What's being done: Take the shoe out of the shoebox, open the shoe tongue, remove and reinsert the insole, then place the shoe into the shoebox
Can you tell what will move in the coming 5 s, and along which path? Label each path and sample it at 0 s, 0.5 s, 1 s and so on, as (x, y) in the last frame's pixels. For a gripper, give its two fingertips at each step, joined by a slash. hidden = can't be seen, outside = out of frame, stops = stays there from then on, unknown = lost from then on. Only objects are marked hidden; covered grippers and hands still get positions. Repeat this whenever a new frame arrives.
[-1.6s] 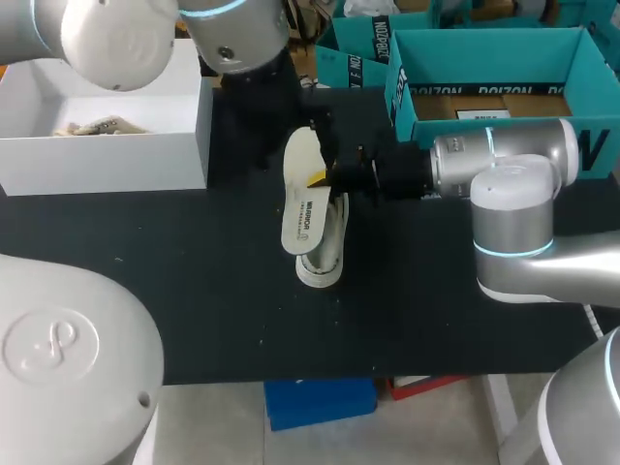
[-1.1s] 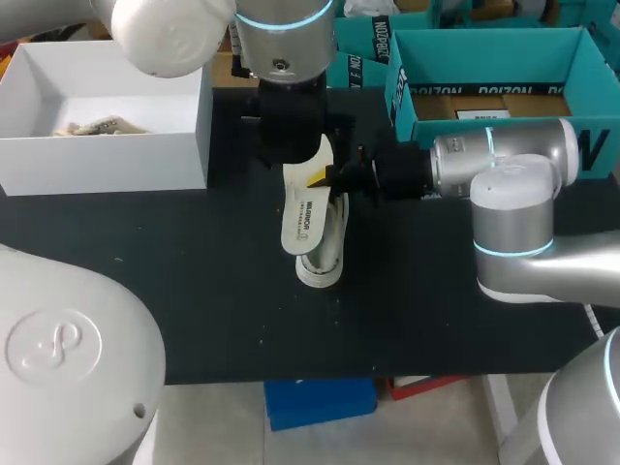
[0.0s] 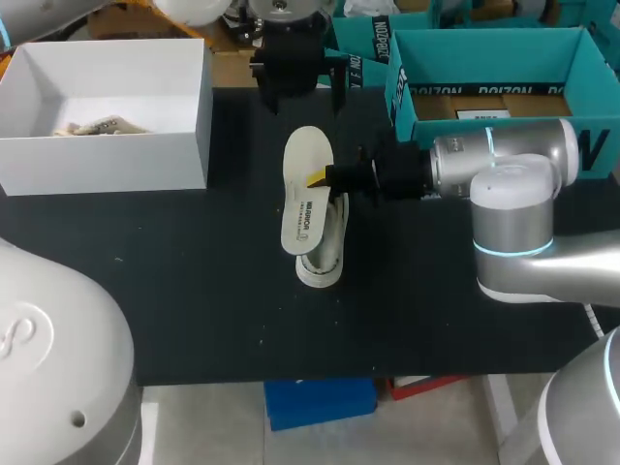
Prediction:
robot's left gripper: (335, 114)/(283, 114) (336, 94)/(286, 96) (343, 93)/(294, 96) (341, 127)/(289, 129) (341, 174)/(283, 175) (344, 202)/(284, 205) (319, 182)/(267, 197) (286, 185)/(250, 209) (273, 180)/(255, 214) (232, 191)/(234, 226) (240, 185)/(247, 218)

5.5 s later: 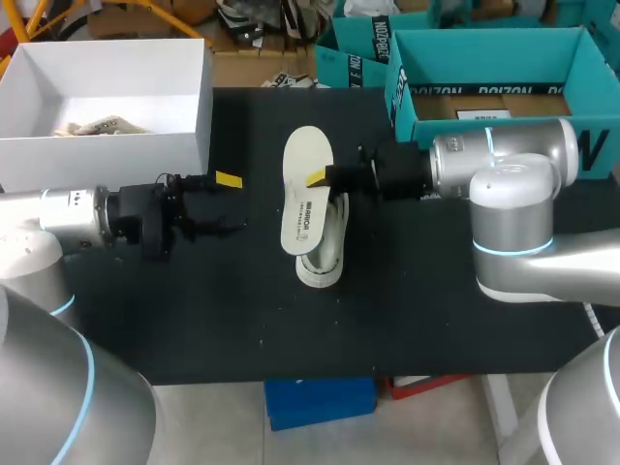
white insole: (306, 190) (306, 190) (306, 190) (306, 190) (300, 200) (293, 212) (275, 247) (261, 282) (265, 284) (268, 288) (278, 280)
robot's left gripper: (241, 186)/(247, 219) (251, 181)/(255, 212) (281, 178)/(283, 203) (300, 183)/(301, 195) (304, 190)/(304, 191) (299, 201)/(299, 202) (267, 246)/(267, 247) (258, 276)/(257, 277) (265, 275)/(264, 277) (267, 282)/(266, 284) (274, 278)/(272, 279)
robot's right gripper: (306, 184)/(306, 186) (306, 184)/(306, 186) (306, 184)/(306, 186) (306, 184)/(306, 186) (307, 184)/(307, 186) (314, 172)/(323, 191) (349, 173)/(368, 205) (380, 191)/(400, 223) (397, 194)/(420, 227) (411, 199)/(438, 234) (418, 208)/(448, 244)

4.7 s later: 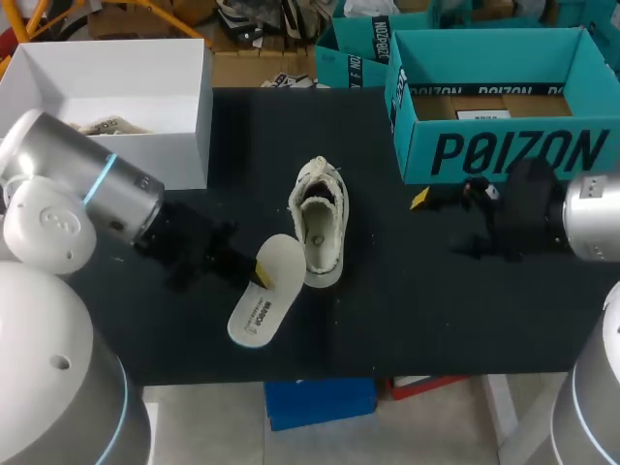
white insole: (268, 290) (285, 273) (294, 269) (302, 259) (310, 251) (315, 244) (319, 239) (320, 237) (320, 233) (321, 228) (322, 227)
robot's left gripper: (267, 285)/(266, 286) (283, 269)/(282, 270) (295, 266)/(293, 267) (300, 258)/(299, 259) (311, 241)/(310, 242) (319, 232)/(317, 233) (331, 227)/(313, 241) (317, 251)/(315, 253) (317, 245)/(315, 247) (317, 237)/(315, 238) (329, 230)/(314, 242)

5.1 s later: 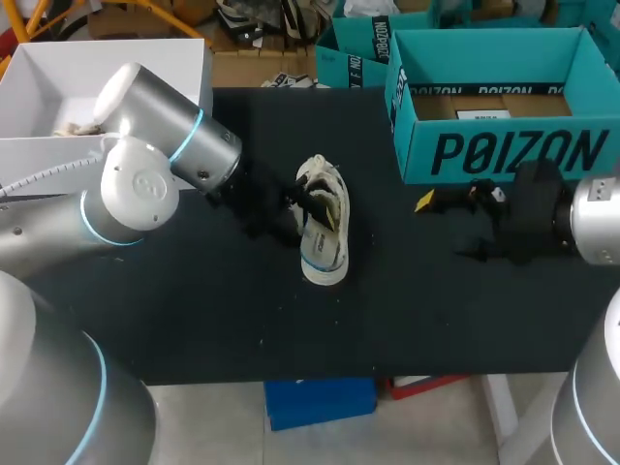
robot's left gripper: (333, 229)/(313, 245) (325, 243)/(318, 249) (323, 247)/(320, 249) (324, 244)/(321, 246) (320, 238)/(317, 240) (327, 232)/(325, 234) (331, 236)/(328, 238) (345, 229)/(326, 240) (334, 221)/(320, 230) (322, 237)/(322, 237) (328, 249)/(328, 249)

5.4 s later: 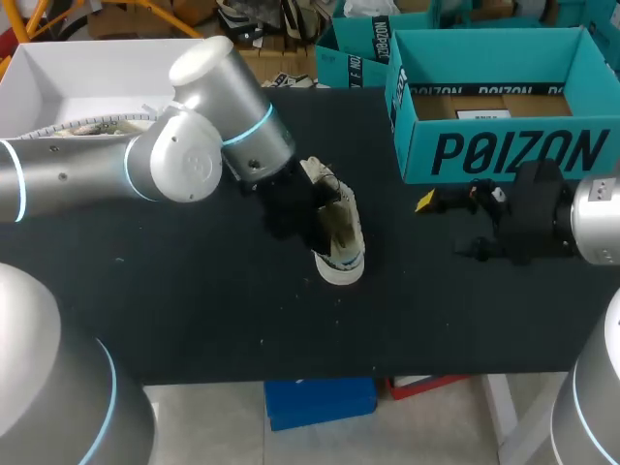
robot's left gripper: (331, 253)/(331, 253) (342, 228)/(342, 228) (339, 237)/(339, 237) (337, 250)/(336, 250) (361, 223)/(328, 234) (343, 241)/(335, 241) (339, 248)/(339, 248) (343, 252)/(343, 252) (347, 240)/(347, 240) (350, 257)/(350, 257) (352, 265)/(352, 265)

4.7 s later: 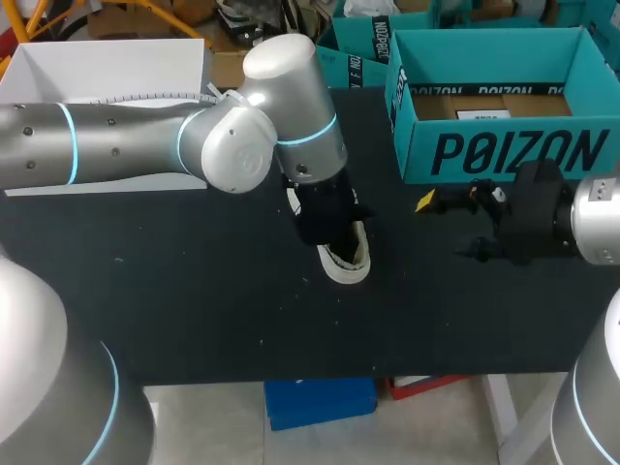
robot's left gripper: (351, 264)/(351, 264) (357, 262)/(357, 262) (346, 230)/(329, 230) (325, 194)/(275, 201) (312, 193)/(261, 202) (312, 193)/(262, 202) (312, 193)/(262, 202) (316, 198)/(267, 208) (320, 204)/(273, 216) (305, 217)/(273, 228) (311, 203)/(280, 216)

